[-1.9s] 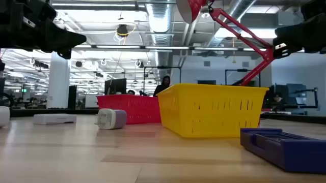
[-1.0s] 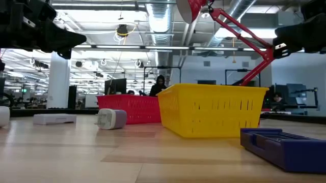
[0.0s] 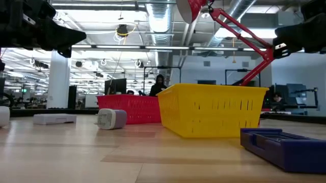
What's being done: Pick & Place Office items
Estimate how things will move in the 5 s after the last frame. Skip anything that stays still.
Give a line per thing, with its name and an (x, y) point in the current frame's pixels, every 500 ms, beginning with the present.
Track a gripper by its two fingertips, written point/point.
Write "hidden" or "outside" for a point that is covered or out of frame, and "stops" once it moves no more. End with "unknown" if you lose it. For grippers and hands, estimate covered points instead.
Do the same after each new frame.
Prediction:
robot's left gripper: (86, 36)/(86, 36) (86, 35)/(86, 34) (89, 33)/(89, 33) (113, 12)/(113, 12) (111, 9)/(111, 9) (102, 19)/(102, 19) (103, 18)/(103, 18) (105, 17)/(105, 17) (109, 24)/(109, 24) stops
robot's right gripper: (275, 33)/(275, 33) (273, 26)/(273, 26) (265, 17)/(265, 17) (256, 7)/(256, 7) outside (254, 13)/(254, 13) (247, 55)/(247, 55) (235, 80)/(235, 80) (244, 95)/(244, 95) (255, 103)/(244, 103) (248, 121)/(228, 118)

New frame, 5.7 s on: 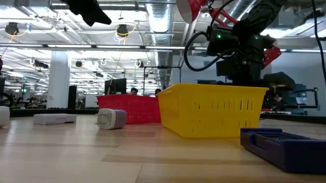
red stapler: hidden (207, 73) (155, 52) (139, 77) (139, 93) hidden hidden hidden hidden hidden hidden
robot's left gripper: (111, 22)/(111, 22) (110, 21)/(110, 21) (105, 7)/(104, 7) (104, 6)/(104, 6) (104, 5)/(104, 5) (104, 5)/(104, 5) (103, 7)/(103, 7) (111, 40)/(111, 40) (113, 52)/(113, 51) (106, 82)/(101, 82) (109, 100)/(98, 101)
robot's right gripper: (243, 121)/(233, 120) (206, 71)/(200, 72) (153, 52)/(151, 53) (137, 83)/(135, 83) (139, 90)/(136, 90) (143, 81)/(141, 84) (154, 11)/(151, 21) outside outside outside outside/(211, 6)

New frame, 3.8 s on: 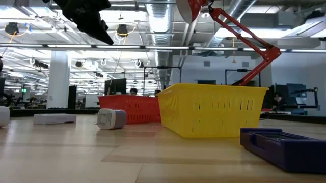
red stapler: hidden hidden hidden hidden hidden hidden hidden (127, 60) (144, 79) (143, 89) hidden
robot's left gripper: (113, 43)/(112, 43) (114, 68)/(111, 68) (103, 95)/(95, 95) (116, 106)/(103, 107) (112, 115)/(98, 117) (110, 120)/(101, 121) (115, 95)/(110, 96) (123, 60)/(121, 57) (136, 94)/(139, 92) (135, 96)/(140, 94) (137, 72)/(143, 63)
robot's right gripper: outside outside outside/(212, 6) outside/(211, 6) outside/(211, 6) outside/(211, 6) outside/(212, 6) outside/(211, 6) outside/(212, 4) outside/(212, 3) outside/(214, 9)

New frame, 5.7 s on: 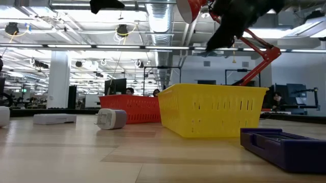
black power adapter: hidden hidden hidden hidden hidden hidden (201, 42) (201, 57) (200, 76) (197, 100) (198, 120)
robot's right gripper: (206, 46)/(205, 50) (202, 80)/(200, 81) (201, 102)/(199, 101) (199, 114)/(197, 112) (195, 112)/(193, 111) (201, 102)/(199, 102) (195, 48)/(193, 50) (197, 52)/(194, 56) (196, 74)/(191, 77) (196, 72)/(189, 78) (188, 20)/(186, 30)

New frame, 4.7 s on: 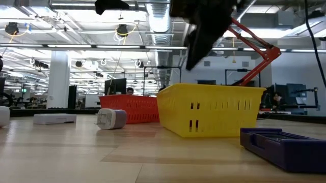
black power adapter: (196, 115) (200, 124) stops
white and purple plug adapter: (112, 119) (112, 119) (112, 119) (112, 119) (112, 119) (112, 119) (112, 119) (112, 119) (131, 93) (163, 48) (181, 72)
robot's left gripper: (129, 6)/outside (123, 0)/outside (112, 56)/(128, 32) (90, 92)/(114, 81) (93, 110)/(118, 101) (106, 109)/(131, 99) (110, 123)/(136, 114) (104, 126)/(120, 122) (119, 90)/(130, 83) (160, 42)/(169, 31) (176, 81)/(187, 71)
robot's right gripper: (194, 60)/(188, 69) (194, 3)/(193, 13) (213, 4)/(210, 12) (215, 6)/(211, 13) (215, 7)/(211, 13) (215, 7)/(211, 13) (215, 7)/(212, 14) (217, 9)/(212, 15) (215, 14)/(212, 19) (214, 18)/(212, 22) (214, 18)/(212, 22)

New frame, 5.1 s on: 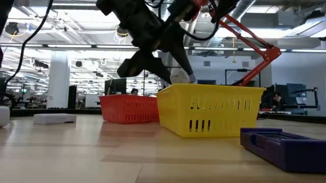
white and purple plug adapter: (182, 79) (203, 106) hidden hidden hidden hidden hidden hidden hidden hidden hidden
white stapler: (55, 119) (55, 119) (55, 119) (55, 119) (55, 119) (55, 119) (55, 119) (54, 117) (53, 109) (92, 73) (115, 86)
robot's left gripper: (179, 84)/(190, 74) (184, 72)/(202, 52) (148, 25)/outside (70, 39)/(83, 29) (46, 95)/(64, 89) (46, 108)/(62, 103) (53, 113)/(73, 108) (46, 125)/(63, 125) (49, 121)/(58, 121) (91, 76)/(99, 69) (120, 90)/(128, 83)
robot's right gripper: (214, 18)/(212, 22) (215, 18)/(212, 22) (217, 16)/(213, 20) (209, 10)/(206, 15) (206, 10)/(204, 15) (206, 10)/(204, 15) (206, 10)/(204, 15) (206, 10)/(204, 15) (206, 12)/(205, 17) stops

